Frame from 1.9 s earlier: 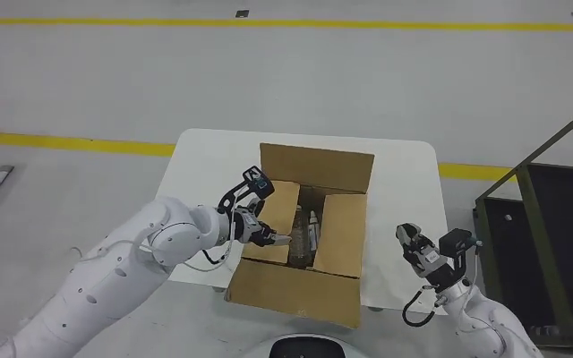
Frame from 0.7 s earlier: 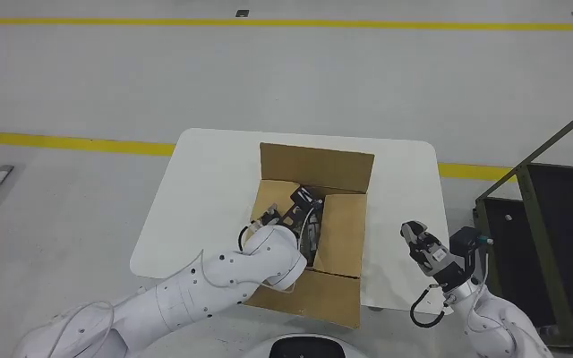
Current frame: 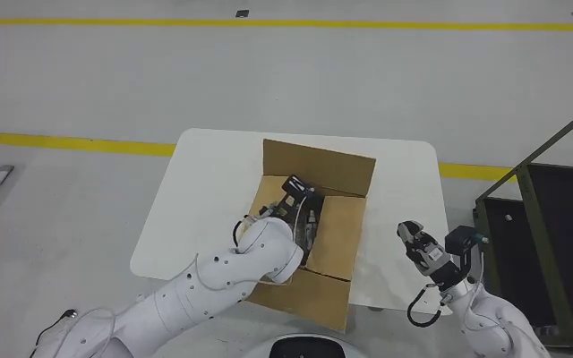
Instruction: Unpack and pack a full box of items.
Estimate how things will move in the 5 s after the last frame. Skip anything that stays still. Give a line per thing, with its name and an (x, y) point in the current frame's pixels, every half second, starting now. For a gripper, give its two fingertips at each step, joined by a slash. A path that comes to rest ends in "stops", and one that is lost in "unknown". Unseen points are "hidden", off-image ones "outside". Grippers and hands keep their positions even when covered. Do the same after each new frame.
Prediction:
cardboard box: (303, 233) (317, 235) (317, 235) (317, 235) (315, 235) (313, 235) (307, 234) stops
clear plastic bottle: (296, 236) (309, 238) (309, 238) (309, 238) (308, 238) (307, 239) (300, 238) stops
white spray bottle: (311, 231) (325, 234) (325, 234) (325, 234) (324, 234) (323, 234) (316, 233) stops
robot's left gripper: (273, 209)/(283, 217) (276, 209)/(280, 211) (218, 191)/(265, 211) (194, 192)/(244, 208) (197, 178)/(251, 195) (232, 175)/(284, 205) (257, 181)/(305, 219) (278, 194)/(323, 234) (303, 216)/(341, 250) (302, 216)/(339, 249) (309, 238)/(342, 245)
robot's right gripper: (397, 223)/(398, 223) (395, 223)/(396, 223) (381, 225)/(381, 225) (377, 225)/(377, 225) (406, 216)/(407, 216) (376, 227)/(376, 227) (368, 224)/(368, 224) (393, 222)/(393, 222) (405, 227)/(405, 226) (399, 227)/(400, 227) (388, 234)/(388, 234)

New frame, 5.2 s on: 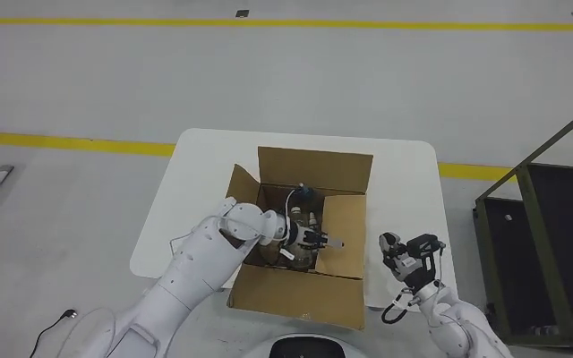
robot's left gripper: (311, 239)/(344, 245) (318, 241)/(348, 242) (331, 231)/(353, 228) (356, 231)/(384, 238) (375, 236)/(413, 255) (371, 228)/(410, 250) (337, 205)/(376, 229) (294, 218)/(334, 235) (291, 219)/(332, 235) (275, 217)/(319, 231) (271, 220)/(313, 234)
robot's right gripper: (379, 235)/(379, 235) (363, 234)/(363, 234) (358, 233)/(359, 233) (394, 222)/(394, 222) (455, 218)/(457, 218) (452, 217)/(457, 217) (416, 218)/(443, 212) (374, 223)/(416, 212) (392, 222)/(393, 222) (392, 223)/(422, 217) (415, 222)/(441, 219)

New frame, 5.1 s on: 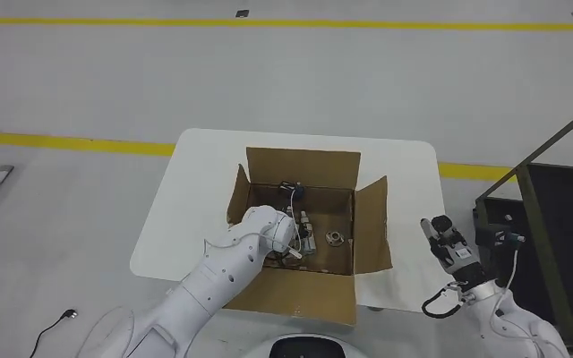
cardboard box: (295, 232) (295, 232) (296, 231) (294, 231) (289, 230) (286, 227) (286, 227) (289, 223) (302, 220) (320, 217) (323, 219)
clear plastic bottle: (290, 236) (290, 236) (291, 236) (289, 235) (286, 233) (284, 229) (284, 224) (282, 216) (281, 206) (269, 195) (249, 188)
white spray bottle: (307, 233) (307, 233) (308, 232) (313, 232) (311, 230) (304, 227) (292, 225) (295, 224) (297, 222) (305, 217) (307, 217)
adjustable wrench: (273, 245) (273, 245) (273, 245) hidden hidden hidden hidden hidden hidden (293, 232) (294, 232)
round metal flange: (334, 238) (334, 238) (334, 238) (333, 239) (329, 239) (327, 239) (327, 238) (328, 234) (341, 229) (356, 227) (357, 229)
robot's left gripper: (271, 220)/(313, 234) (264, 221)/(307, 232) (263, 223)/(305, 233) (265, 225)/(307, 234) (274, 227)/(296, 233) (279, 220)/(301, 225) (270, 223)/(294, 229) (271, 214)/(297, 221) (272, 202)/(299, 209) (260, 187)/(289, 193) (236, 180)/(265, 183)
robot's right gripper: (418, 221)/(435, 218) (425, 218)/(426, 218) (424, 219)/(425, 219) (421, 218)/(423, 218) (414, 216)/(417, 216) (389, 227)/(407, 213) (350, 235)/(376, 226) (372, 219)/(372, 219) (391, 214)/(391, 214) (412, 211)/(413, 211) (413, 212)/(416, 211)

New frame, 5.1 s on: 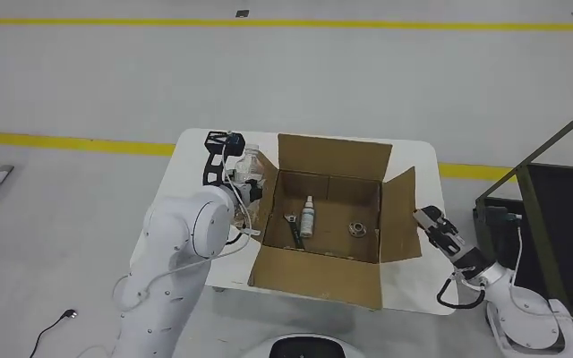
clear plastic bottle: (245, 186) (236, 185) (194, 196) (214, 234) (217, 244) (219, 253) (220, 252) (219, 248) (217, 242) stops
robot's left gripper: (236, 180)/(265, 183) (226, 178)/(256, 183) (181, 193)/(211, 196) (203, 222)/(228, 226) (206, 225)/(230, 229) (203, 244)/(226, 247) (203, 238)/(235, 243) (197, 230)/(243, 235) (184, 210)/(235, 211) stops
robot's right gripper: (413, 212)/(420, 210) (425, 226)/(444, 210) (419, 231)/(441, 209) (420, 233)/(443, 208) (420, 233)/(442, 210) (417, 236)/(439, 211) (418, 235)/(440, 211) (412, 231)/(436, 200) (367, 211)/(393, 190) (358, 195)/(359, 195) (356, 194)/(356, 194)

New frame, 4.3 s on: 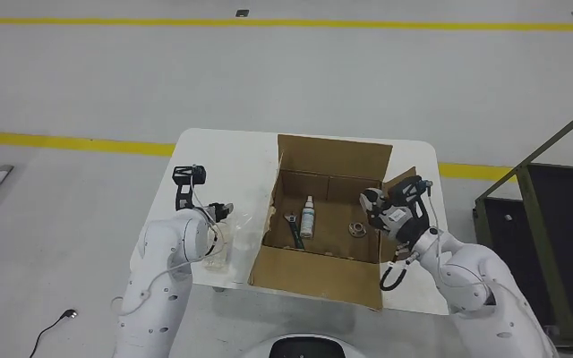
robot's right gripper: (357, 196)/(359, 195) (357, 196)/(357, 196) (345, 205)/(346, 205) (342, 206)/(342, 206) (314, 215)/(314, 215) (305, 211)/(316, 209) (296, 217)/(325, 211) (294, 221)/(322, 215) (296, 223)/(316, 219) (299, 222)/(310, 220) (296, 203)/(309, 201)

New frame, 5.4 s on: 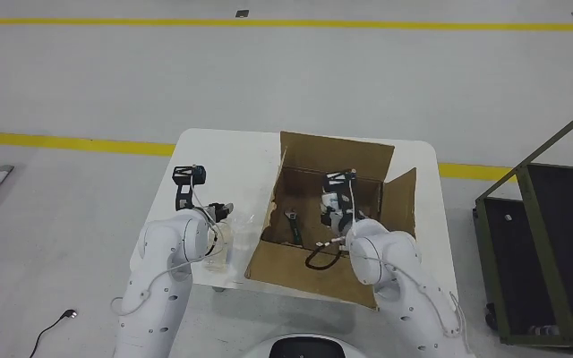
white spray bottle: (330, 204) (339, 194) (368, 184) (446, 197) (450, 231) (433, 253) (424, 267) stops
robot's right gripper: (322, 206)/(336, 204) (328, 200)/(343, 197) (351, 187)/(366, 183) (441, 193)/(456, 193) (444, 233)/(458, 236) (416, 250)/(430, 252) (410, 260)/(424, 261) (402, 257)/(438, 260) (461, 205)/(462, 205) (372, 195)/(372, 195) (331, 207)/(331, 207)

